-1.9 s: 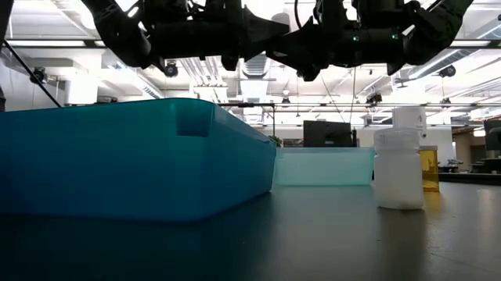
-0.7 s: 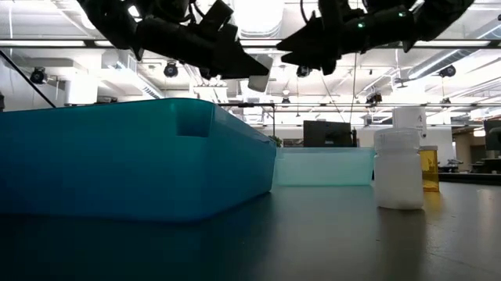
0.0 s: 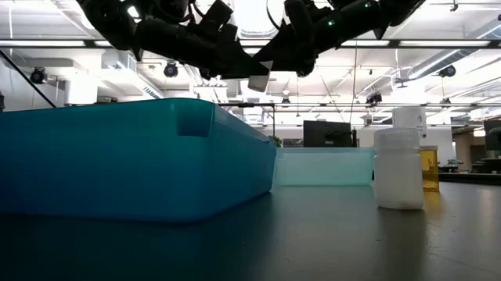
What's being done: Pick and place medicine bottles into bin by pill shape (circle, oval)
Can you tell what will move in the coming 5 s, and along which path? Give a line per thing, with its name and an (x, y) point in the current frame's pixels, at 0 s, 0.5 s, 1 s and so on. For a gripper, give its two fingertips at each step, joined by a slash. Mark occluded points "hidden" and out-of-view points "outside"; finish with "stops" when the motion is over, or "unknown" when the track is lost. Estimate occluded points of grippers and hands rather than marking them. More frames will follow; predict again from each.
small white bottle: (261, 73) (261, 73) (284, 118) hidden hidden hidden hidden hidden hidden hidden hidden
left gripper: (268, 72)/(261, 75) (269, 71)/(261, 76) (259, 73)/(252, 77) (256, 72)/(249, 77) (256, 72)/(249, 77) (242, 77)/(236, 81) (171, 99)/(171, 102) (102, 123)/(109, 123) (41, 150)/(58, 151) (72, 130)/(81, 130) (103, 109)/(104, 109)
right gripper: (251, 60)/(262, 69) (255, 60)/(260, 66) (277, 108)/(282, 109) (278, 149)/(283, 150) (276, 157)/(283, 158) (277, 150)/(286, 152) (286, 118)/(294, 121) (292, 93)/(300, 98) (289, 104)/(297, 107) stops

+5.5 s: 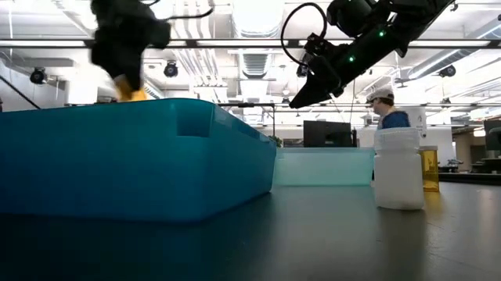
wide amber bottle: (131, 94) (175, 89) hidden hidden hidden hidden hidden hidden hidden hidden hidden
left gripper: (135, 89)/(127, 88) (177, 85)/(171, 85) (190, 105)/(186, 105) (179, 139)/(176, 138) (174, 150)/(172, 148) (174, 151)/(175, 149) (172, 121)/(175, 122) (185, 75)/(184, 77) (201, 34)/(195, 36) (194, 32)/(190, 37) (188, 30)/(185, 37)
right gripper: (289, 105)/(296, 108) (290, 107)/(296, 108) (290, 107)/(296, 108) (290, 107)/(296, 108) (290, 107)/(296, 108) (290, 107)/(296, 108) (290, 107)/(296, 108) (296, 98)/(301, 104) (315, 89)/(320, 100) (370, 108)/(382, 114) (426, 126)/(444, 128)

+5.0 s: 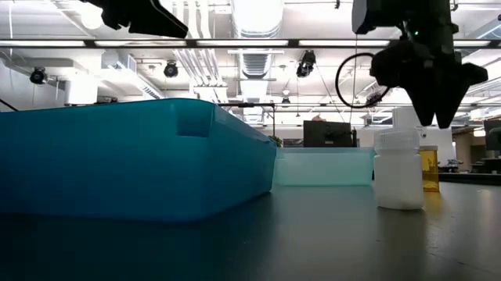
slim amber bottle: (428, 169) (428, 169) (428, 169) (412, 137) (381, 94) (343, 94) (327, 118) hidden hidden hidden hidden
right gripper: (426, 126)/(444, 128) (418, 145)/(437, 149) (418, 154)/(436, 157) (402, 125)/(420, 125) (373, 83)/(391, 82) (337, 85)/(350, 87) (321, 116)/(332, 117) (319, 143)/(330, 143) (317, 165)/(329, 165) (316, 157)/(328, 158) (314, 138)/(323, 140)

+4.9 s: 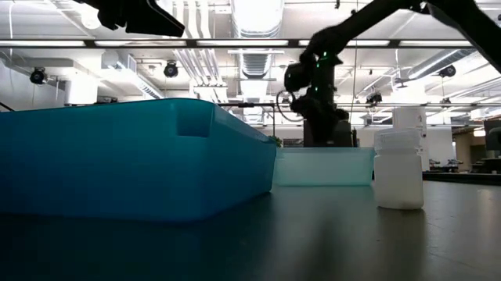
square white bottle: (398, 169) (398, 169) (398, 169) (398, 169) (398, 169) (398, 169) (398, 169) (397, 169) (357, 93) hidden hidden
left gripper: (185, 28)/(182, 36) (186, 25)/(183, 32) (191, 15)/(188, 24) (199, 4)/(199, 15) (208, 1)/(208, 5) (210, 0)/(210, 2) stops
right gripper: (316, 148)/(326, 148) (311, 106)/(318, 111) (321, 76)/(326, 82) (342, 58)/(347, 61) (361, 47)/(366, 52) (376, 75)/(367, 80) (389, 113)/(364, 118) (401, 144)/(371, 147) (377, 90)/(355, 85) outside outside

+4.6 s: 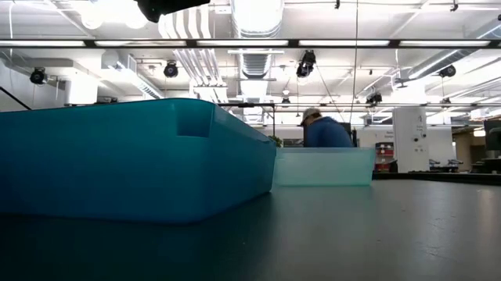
right gripper: outside outside outside outside outside outside outside (166, 9)/(190, 25) (149, 90)/(172, 98) (132, 154)/(158, 156) (131, 131)/(164, 137)

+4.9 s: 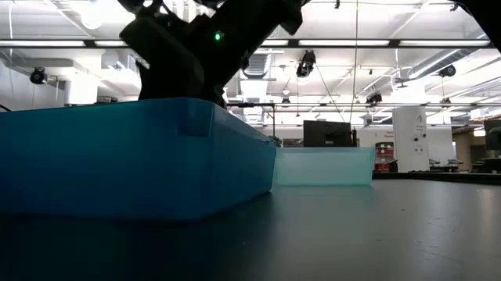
left gripper: outside outside outside (151, 36)/(145, 37) (104, 79)/(98, 76) outside outside outside outside outside (231, 9)/(226, 10)
right gripper: (124, 155)/(162, 158) (158, 39)/(172, 56) (231, 15)/(234, 32) (284, 4)/(282, 17) (303, 8)/(301, 17) (312, 5)/(303, 22) (312, 7)/(303, 24) (312, 9)/(304, 25) (312, 10)/(305, 26) (323, 11)/(314, 28) (338, 12)/(330, 27)

